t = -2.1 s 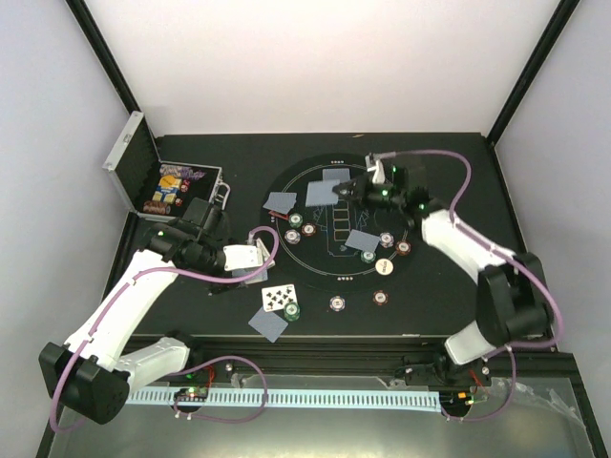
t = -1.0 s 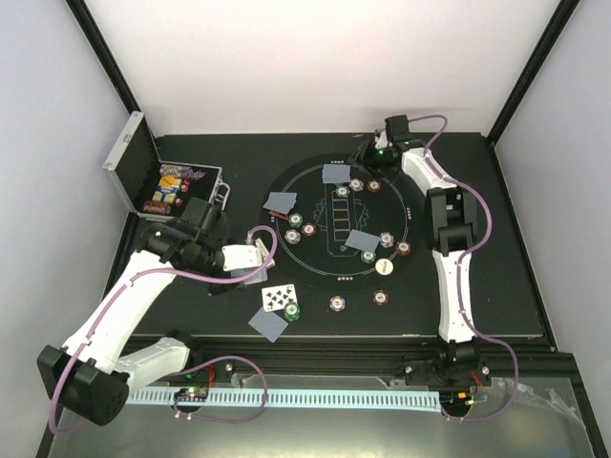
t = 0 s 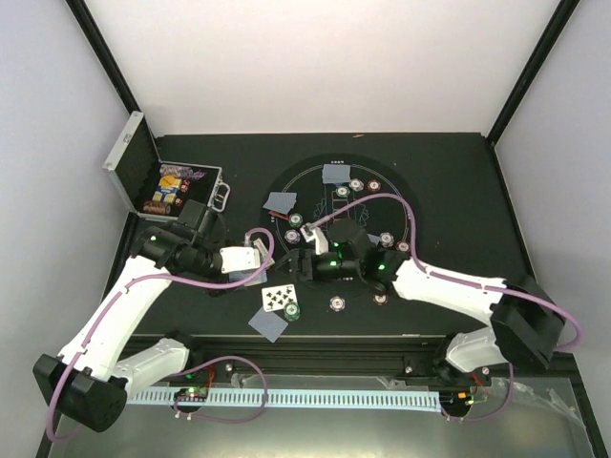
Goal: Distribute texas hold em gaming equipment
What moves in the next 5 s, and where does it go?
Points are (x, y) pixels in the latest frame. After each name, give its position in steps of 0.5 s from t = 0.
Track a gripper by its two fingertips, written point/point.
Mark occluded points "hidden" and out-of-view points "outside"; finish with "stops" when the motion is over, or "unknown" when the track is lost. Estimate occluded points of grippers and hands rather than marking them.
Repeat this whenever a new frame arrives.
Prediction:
black-suit number card: hidden hidden hidden (251, 272) (260, 271) (264, 272) (281, 293) stops
right gripper: (276, 263)/(281, 271) (261, 265)/(266, 274) (259, 265)/(261, 271) (260, 264)/(260, 267) (267, 262)/(267, 265) (273, 256)/(274, 259) (282, 258)/(284, 261) (277, 253)/(281, 260) (266, 257)/(271, 266) (260, 263)/(262, 269) (264, 263)/(264, 266)

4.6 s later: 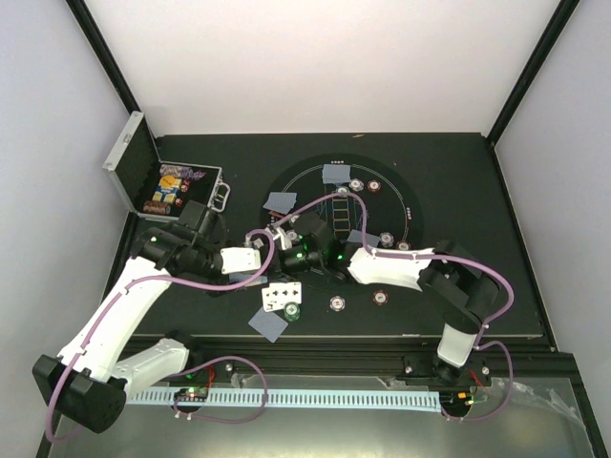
blue-backed playing card: (251, 272) (257, 271) (264, 270) (301, 245) (368, 242) (369, 253) (367, 256) hidden hidden hidden hidden
right gripper: (261, 264)/(262, 267) (265, 262)/(265, 265) (273, 259)/(273, 261) (306, 241)/(307, 243) (370, 238)/(371, 240) (373, 247)/(375, 250) (367, 240)/(373, 252) (291, 253)/(296, 262) (260, 261)/(265, 271) (259, 265)/(260, 269) (265, 263)/(265, 266)

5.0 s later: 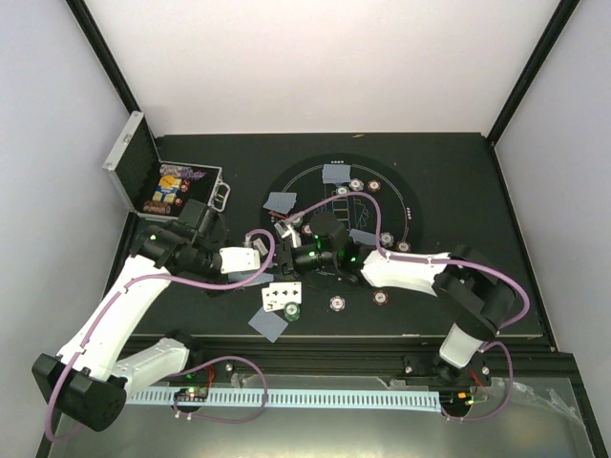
black-suit ace card: (258, 271) (268, 269) (281, 261) (304, 241) (325, 214) hidden hidden hidden (326, 214) stops
right gripper: (265, 263)/(265, 266) (272, 260)/(272, 263) (284, 254)/(285, 256) (309, 232)/(311, 235) (326, 213)/(328, 215) (323, 224)/(325, 226) (322, 236)/(328, 234) (321, 223)/(331, 224) (314, 187)/(320, 204) (303, 217)/(308, 228) (271, 253)/(276, 263)

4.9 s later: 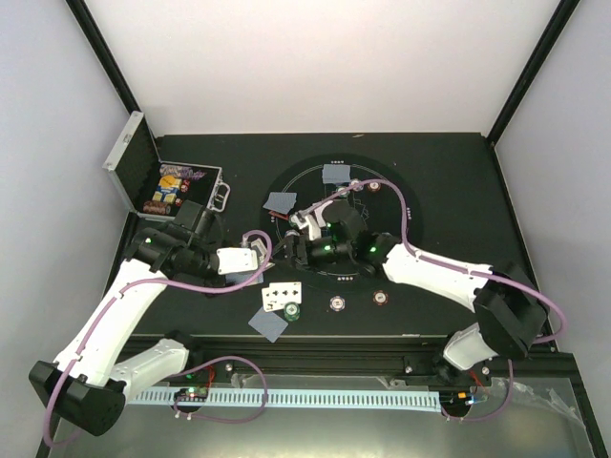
red-suit number card: hidden hidden hidden (250, 271) (256, 269) (257, 267) (259, 266) (303, 220) (342, 215) hidden hidden
right gripper: (273, 252)/(278, 261) (259, 261)/(264, 271) (259, 263)/(261, 269) (262, 262)/(262, 264) (266, 260)/(266, 263) (270, 260)/(270, 263) (272, 259)/(272, 262) (311, 220)/(312, 222) (340, 218)/(342, 219) (337, 239)/(341, 238) (333, 245)/(344, 241)

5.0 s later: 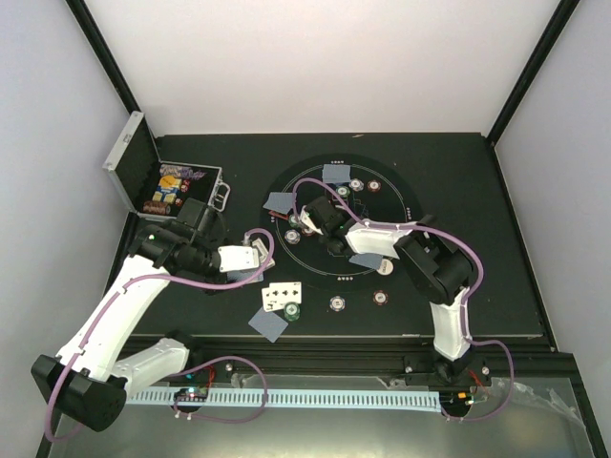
red ace card: hidden hidden hidden hidden hidden hidden (249, 268) (260, 264) (272, 258) (316, 233) (301, 295)
right gripper: (334, 247)/(345, 241) (321, 216)/(335, 227) (309, 211)/(318, 223) (285, 233)/(290, 243) (266, 256)/(271, 266) (258, 261)/(262, 269) (260, 263)/(261, 266) (266, 260)/(266, 262) (277, 255)/(278, 258) (319, 208)/(322, 212) (326, 216)/(336, 224)

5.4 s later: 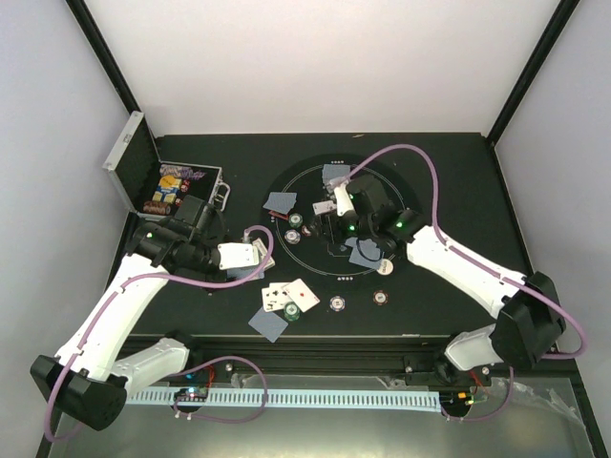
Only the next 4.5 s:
blue-backed playing card: hidden hidden hidden hidden hidden (251, 271) (262, 268) (273, 264) (283, 259) (307, 203)
right gripper: (309, 222)/(316, 234) (320, 277)/(326, 290) (292, 278)/(302, 293) (272, 266)/(279, 276) (266, 265)/(271, 272) (261, 264)/(262, 268) (267, 260)/(268, 264) (275, 257)/(275, 260) (284, 255)/(285, 258) (310, 201)/(311, 204)

